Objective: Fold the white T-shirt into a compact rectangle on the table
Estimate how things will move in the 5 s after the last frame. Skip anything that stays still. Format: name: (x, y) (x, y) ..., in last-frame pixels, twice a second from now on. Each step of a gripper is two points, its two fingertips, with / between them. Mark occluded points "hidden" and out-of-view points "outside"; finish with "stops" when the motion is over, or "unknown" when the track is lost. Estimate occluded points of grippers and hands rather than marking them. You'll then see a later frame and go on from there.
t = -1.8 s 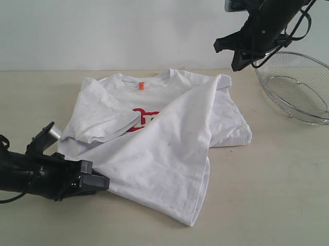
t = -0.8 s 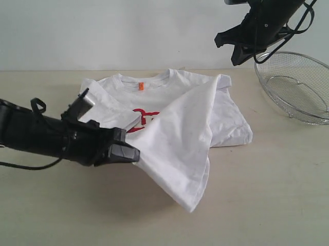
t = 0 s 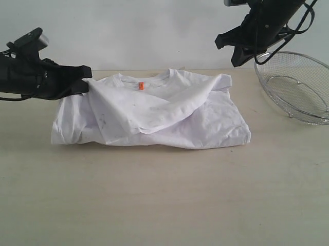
white T-shirt: (152, 111) (151, 111) (150, 111) (150, 111) (150, 111) (149, 112) (149, 112) (147, 113) (144, 114) (144, 114) (144, 119)
robot's left gripper: (86, 89)/(88, 88) (90, 104)/(92, 103) (87, 94)/(88, 93) (93, 94)/(110, 89) (97, 91)/(116, 85) (71, 95)/(89, 93) (71, 110)/(73, 110) (74, 139)/(76, 139) (61, 113)/(62, 113) (69, 138)/(70, 137) (70, 155)/(71, 155)
robot's right gripper: (233, 64)/(234, 64) (234, 65)/(234, 65) (234, 66)/(234, 66) (235, 69)/(235, 69) (236, 63)/(236, 63) (237, 65)/(237, 65) (209, 94)/(209, 93) (229, 127)/(229, 127) (212, 118)/(212, 118) (219, 138)/(219, 138) (229, 148)/(229, 148)

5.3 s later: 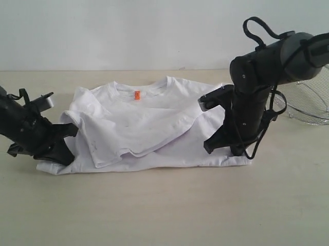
white T-shirt: (146, 128) (148, 160) (149, 161) (150, 162) (150, 163) (150, 163) (150, 163) stops
robot's left gripper: (71, 169)/(73, 169) (64, 212)/(66, 211) (69, 195)/(71, 195) (71, 189)/(86, 183) (83, 204)/(104, 196) (91, 199)/(109, 189) (112, 177)/(114, 176) (106, 121)/(108, 121) (87, 110)/(89, 109) (74, 114)/(76, 114) (72, 115)/(78, 114)
robot's right gripper: (235, 157)/(235, 157) (264, 200)/(264, 200) (243, 143)/(243, 143) (232, 168)/(232, 168) (231, 166)/(231, 166) stops

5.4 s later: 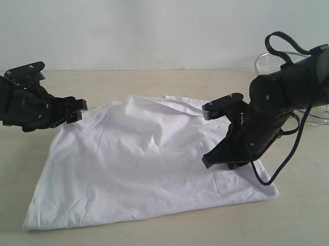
white T-shirt: (148, 161) (148, 161) (148, 161) (148, 161) (148, 161) (148, 161) (148, 161) (147, 161) (145, 162) (140, 163) (139, 164)
robot's left gripper: (53, 121)/(82, 115) (84, 113)/(86, 112) (107, 133)/(108, 133) (58, 93)/(60, 93) (83, 120)/(85, 120) (92, 75)/(94, 75) (91, 153)/(93, 153) (84, 160)/(85, 160) (83, 163)/(85, 163) (69, 164)/(71, 164) (69, 164)/(71, 164)
robot's right gripper: (230, 166)/(230, 166) (227, 144)/(227, 144) (212, 119)/(212, 119) (217, 124)/(217, 124) (219, 116)/(219, 116) (229, 102)/(229, 102) (174, 104)/(174, 104) (240, 86)/(240, 86) (278, 127)/(278, 127) (252, 135)/(271, 138) (216, 145)/(240, 148)

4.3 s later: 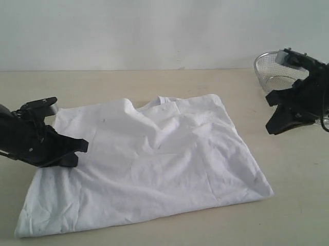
white T-shirt: (142, 163) (137, 163) (143, 164) (150, 165) (157, 165) (133, 167) (111, 170) (98, 171) stops
robot's left gripper: (74, 164)/(76, 164) (69, 164)/(71, 164) (69, 164)/(71, 164) (83, 175)/(85, 175) (87, 180)/(89, 180) (87, 180)/(89, 180) (87, 179)/(89, 179) (86, 177)/(88, 177) (81, 155)/(82, 155) (50, 163)/(52, 162) (30, 152)/(33, 151)
robot's right gripper: (266, 130)/(268, 130) (231, 146)/(255, 149) (206, 148)/(222, 150) (225, 150)/(225, 150) (240, 139)/(240, 139) (193, 136)/(193, 136) (119, 115)/(119, 115) (74, 124)/(74, 124) (75, 126)/(76, 126) (78, 127)/(79, 127) (79, 127)/(79, 127)

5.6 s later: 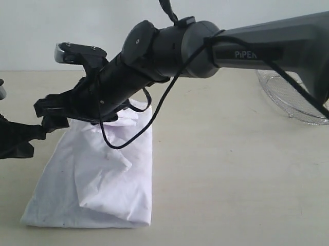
robot's left gripper: (31, 153)/(33, 153) (27, 152)/(29, 152) (13, 153)/(16, 153) (73, 130)/(75, 130) (115, 153)/(117, 153) outside (84, 149)/(86, 149) (71, 118)/(73, 118) (42, 109)/(45, 108) (85, 116)/(86, 116) (65, 119)/(66, 119)
robot's right gripper: (47, 127)/(80, 123) (20, 110)/(76, 107) (94, 133)/(108, 126) (172, 171)/(172, 171) (213, 152)/(213, 152) (185, 142)/(185, 141) (147, 183)/(147, 183) (144, 187)/(145, 187) (141, 176)/(142, 176) (133, 188)/(133, 188) (139, 203)/(139, 203)

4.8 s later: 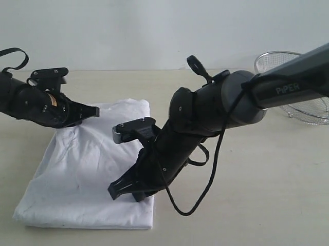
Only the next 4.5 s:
white T-shirt: (93, 169) (93, 170) (93, 170) (93, 170) (93, 170) (94, 170) (96, 169) (95, 155) (84, 111) (83, 107)
robot's left gripper: (78, 121)/(80, 121) (43, 96)/(45, 96) (44, 142)/(46, 142) (31, 125)/(33, 125) (29, 99)/(29, 98) (43, 130)/(55, 113) (80, 129)/(86, 127) (83, 119)/(85, 118) (64, 62)/(66, 62) (72, 72)/(73, 72)
robot's right gripper: (136, 199)/(136, 199) (139, 178)/(140, 178) (161, 161)/(161, 161) (213, 152)/(213, 152) (199, 156)/(199, 156) (196, 160)/(196, 160) (196, 161)/(196, 161) (195, 161)/(195, 161) (196, 156)/(196, 156) (196, 156)/(196, 156)

